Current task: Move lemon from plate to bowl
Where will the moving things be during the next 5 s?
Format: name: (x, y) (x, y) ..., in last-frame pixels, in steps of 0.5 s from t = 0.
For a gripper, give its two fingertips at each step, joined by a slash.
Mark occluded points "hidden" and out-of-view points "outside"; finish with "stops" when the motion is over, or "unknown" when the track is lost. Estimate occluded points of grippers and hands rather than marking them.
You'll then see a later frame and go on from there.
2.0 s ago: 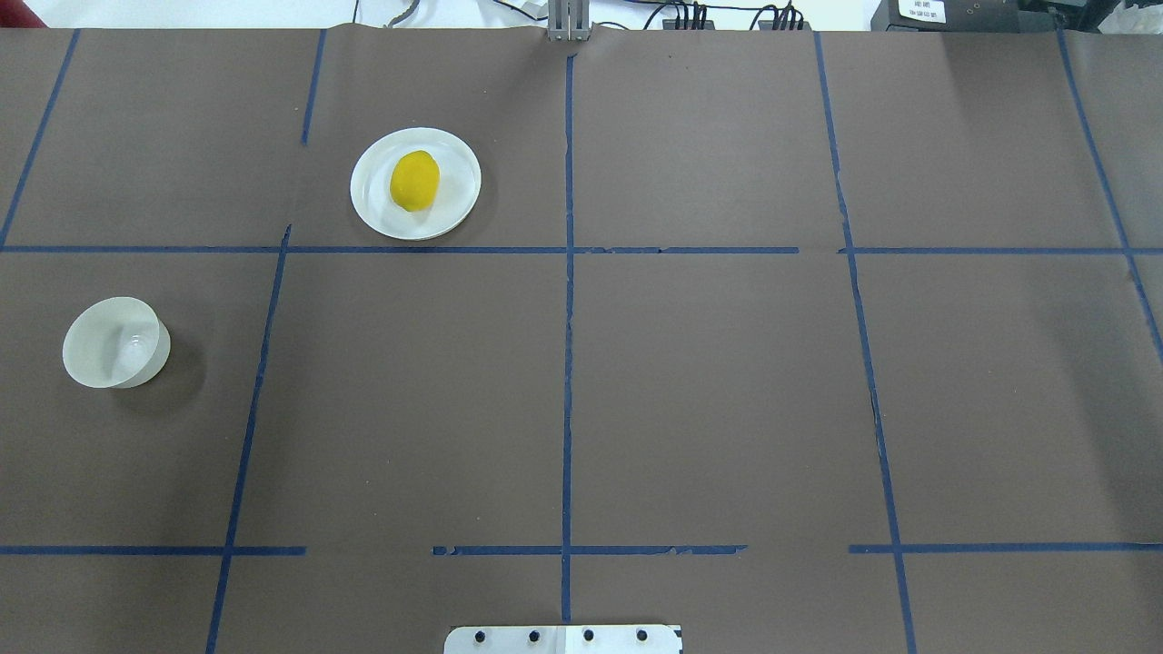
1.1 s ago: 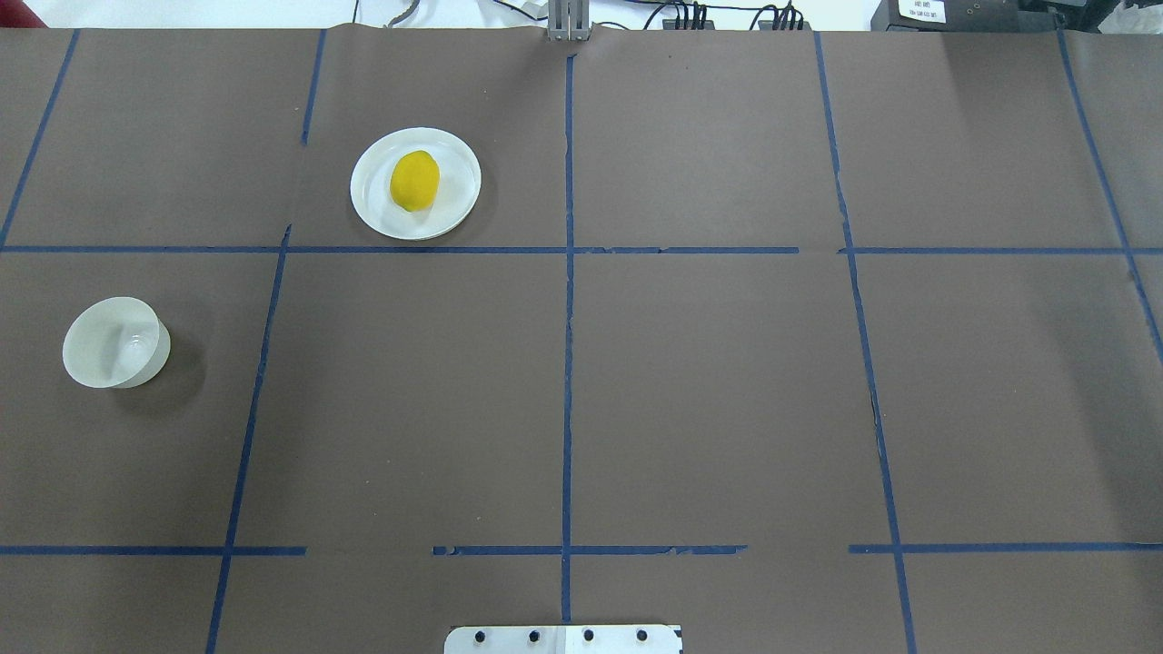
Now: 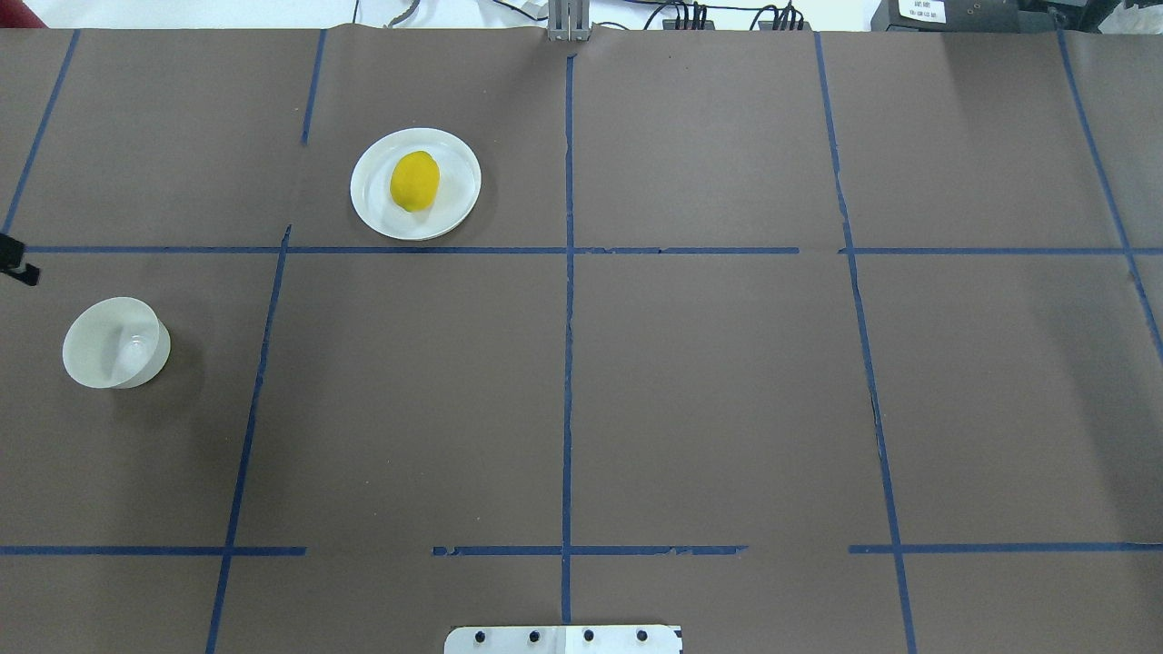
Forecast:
yellow lemon: (414, 180) (414, 180) (414, 180) (414, 180) (414, 180) (414, 180) (414, 181) (381, 190) (310, 208) (203, 267) (99, 337)
robot's left gripper: outside/(25, 278) (167, 250)/(232, 236) (283, 191)/(347, 177) (360, 160)/(423, 157) (380, 166)/(441, 171) (385, 179)/(443, 185) (384, 176)/(438, 182) (396, 171)/(437, 175) (326, 173)/(371, 175) (166, 262)/(215, 269) (80, 323)/(131, 330)

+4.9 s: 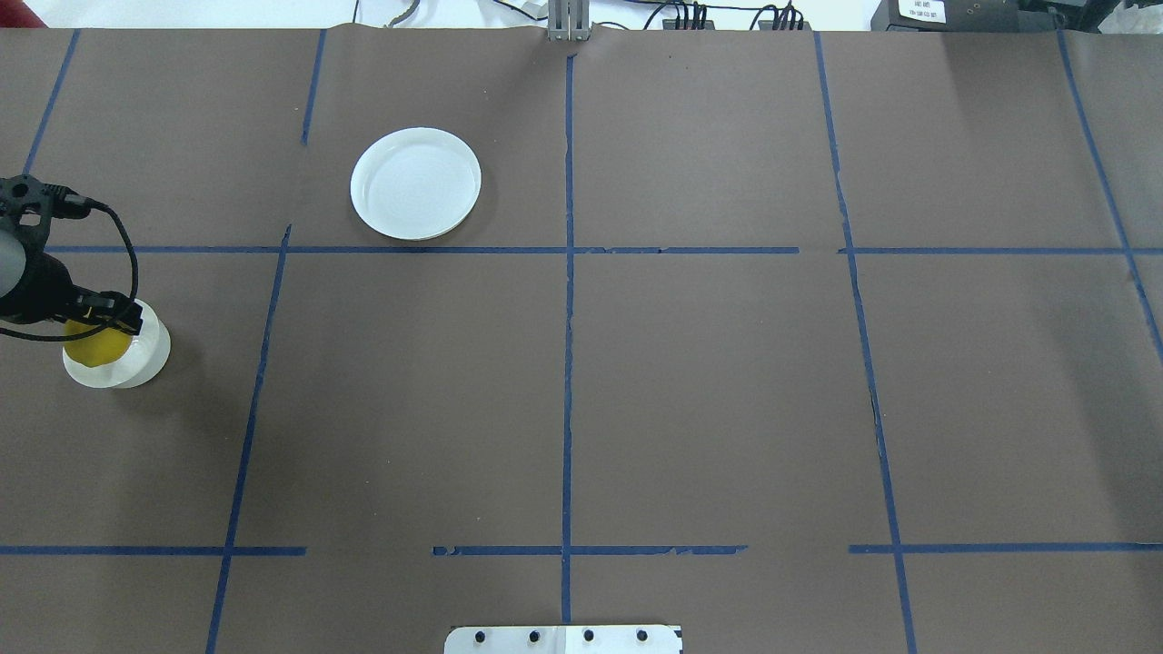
robot's left gripper: (85, 318)/(136, 325) (73, 331)/(124, 337) (75, 332)/(126, 338) (76, 326)/(132, 333) (37, 299)/(109, 309) outside outside outside outside outside outside

